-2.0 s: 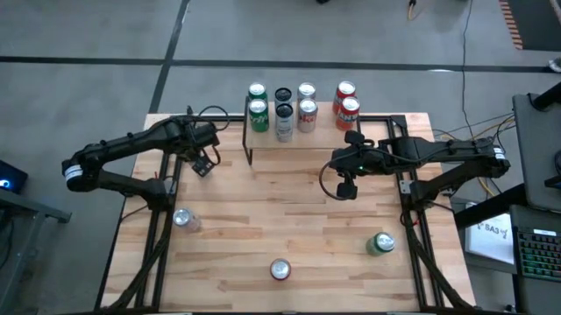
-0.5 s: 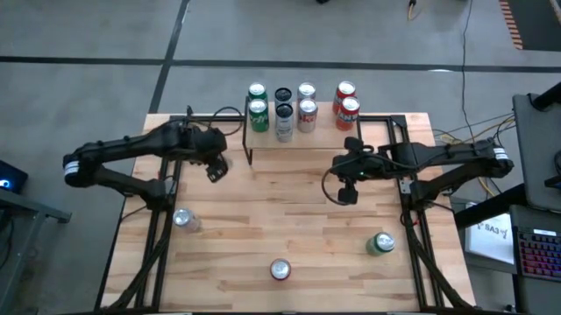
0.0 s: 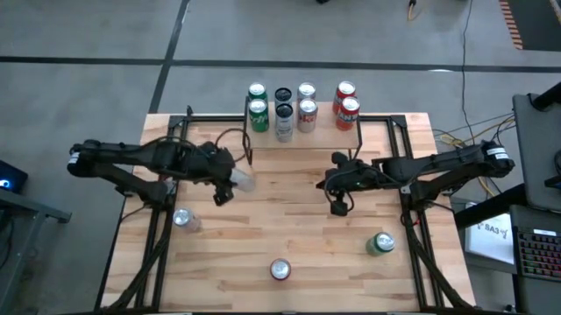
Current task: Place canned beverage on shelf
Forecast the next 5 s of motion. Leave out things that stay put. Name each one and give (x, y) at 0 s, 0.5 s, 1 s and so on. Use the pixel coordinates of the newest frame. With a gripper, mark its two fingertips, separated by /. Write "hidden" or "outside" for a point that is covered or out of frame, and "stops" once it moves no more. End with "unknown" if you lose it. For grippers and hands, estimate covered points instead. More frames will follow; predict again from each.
tall silver can with black lid: (239, 179) (264, 198) (273, 213) (276, 221) (276, 221) (280, 220) (284, 218) (297, 213) (304, 213) (304, 212) (316, 195)
robot's left gripper: (230, 169)/(236, 183) (257, 186)/(261, 201) (267, 198)/(271, 214) (269, 210)/(272, 226) (269, 211)/(272, 227) (268, 212)/(271, 228) (278, 210)/(280, 227) (290, 203)/(293, 220) (301, 203)/(303, 221) (301, 199)/(303, 220) (291, 187)/(293, 208)
robot's right gripper: (316, 187)/(316, 187) (308, 196)/(308, 196) (311, 210)/(311, 210) (310, 218)/(310, 218) (310, 218)/(310, 218) (311, 222)/(308, 209) (306, 227)/(302, 204) (305, 226)/(300, 203) (304, 226)/(300, 203) (304, 221)/(301, 206) (313, 204)/(312, 189)

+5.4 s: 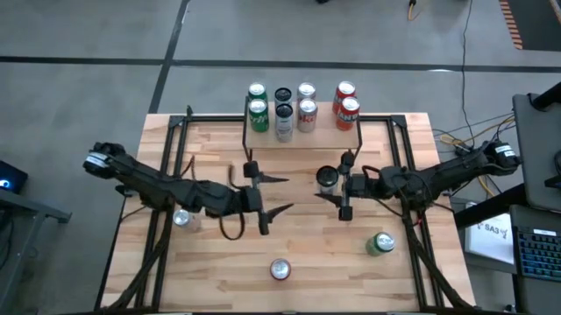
tall silver can with black lid: (326, 182) (316, 179) (316, 175) (317, 175) (311, 166) (313, 167) (314, 168) (317, 166) (327, 154) (330, 137) (328, 131)
robot's left gripper: (289, 181)/(293, 203) (301, 164)/(306, 186) (314, 161)/(319, 182) (319, 162)/(323, 179) (311, 156)/(317, 171) (313, 158)/(320, 172) (314, 158)/(320, 172) (314, 157)/(321, 174) (308, 151)/(318, 173) (291, 143)/(302, 165) (261, 133)/(274, 153)
robot's right gripper: (314, 192)/(315, 176) (305, 185)/(308, 169) (305, 181)/(308, 165) (304, 183)/(308, 164) (318, 177)/(323, 157) (314, 177)/(320, 155) (303, 173)/(310, 152) (304, 167)/(309, 152) (316, 150)/(324, 136) (321, 129)/(330, 118) (318, 120)/(328, 111)

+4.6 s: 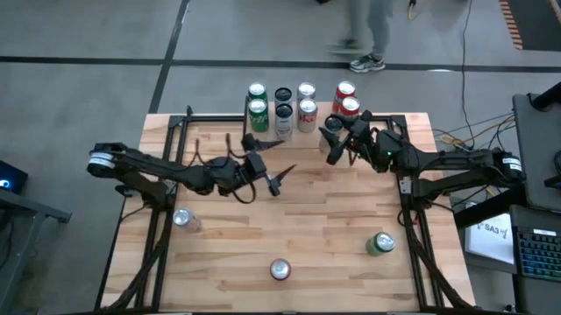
robot's left gripper: (285, 142)/(296, 163) (257, 131)/(270, 152) stops

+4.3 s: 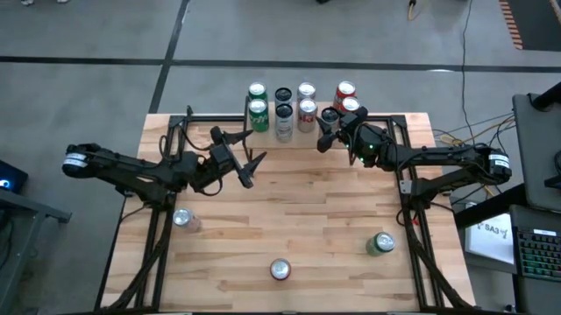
robot's right gripper: (317, 116)/(328, 108) (317, 117)/(328, 108) (317, 116)/(328, 108) (316, 117)/(328, 108) (315, 118)/(330, 107) (323, 112)/(338, 101) (321, 136)/(329, 119) (333, 142)/(336, 138) (335, 131)/(335, 131) (338, 124)/(338, 124) (339, 126)/(339, 126)

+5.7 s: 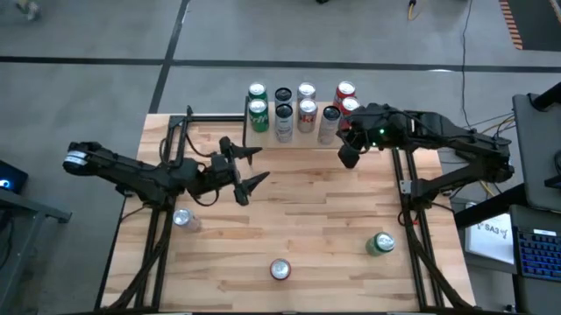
robot's left gripper: (262, 149)/(269, 171) (263, 145)/(271, 169) (251, 134)/(261, 157) (251, 146)/(258, 168) (225, 170)/(236, 187) (199, 190)/(211, 207) (178, 207)/(193, 220) (173, 209)/(189, 220) (175, 210)/(191, 221) (176, 209)/(192, 220) (185, 211)/(201, 221)
robot's right gripper: (337, 133)/(337, 133) (323, 103)/(323, 103) (325, 76)/(325, 76) (333, 78)/(333, 78) (340, 92)/(340, 92) (330, 112)/(331, 112) (326, 124)/(326, 124) (324, 134)/(324, 134) (323, 142)/(323, 142) (322, 146)/(322, 146) (322, 151)/(322, 151)

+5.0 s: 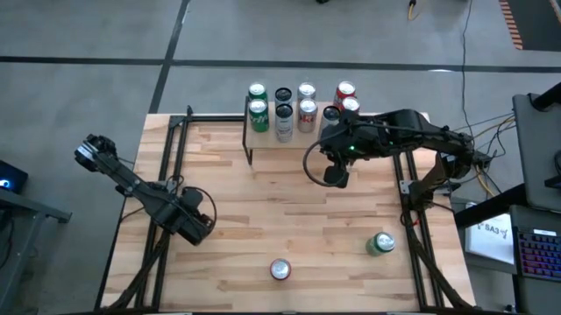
silver soda can with red lettering: hidden (216, 215) (222, 217) (226, 219) (229, 221) (230, 222) (230, 223) (230, 224) (231, 224) (238, 223) (240, 222)
robot's left gripper: (185, 211)/(201, 221) (212, 208)/(226, 218) (217, 208)/(231, 218) (220, 210)/(235, 220) (222, 213)/(237, 223) (222, 212)/(237, 223) (221, 205)/(236, 220) (207, 225)/(215, 244) (210, 224)/(214, 229) (227, 228)/(227, 229) (239, 236)/(239, 236)
robot's right gripper: (322, 151)/(322, 151) (315, 159)/(315, 159) (306, 181)/(306, 181) (303, 187)/(303, 187) (303, 194)/(303, 194) (296, 204)/(296, 204) (288, 206)/(288, 206) (274, 210)/(274, 210) stops

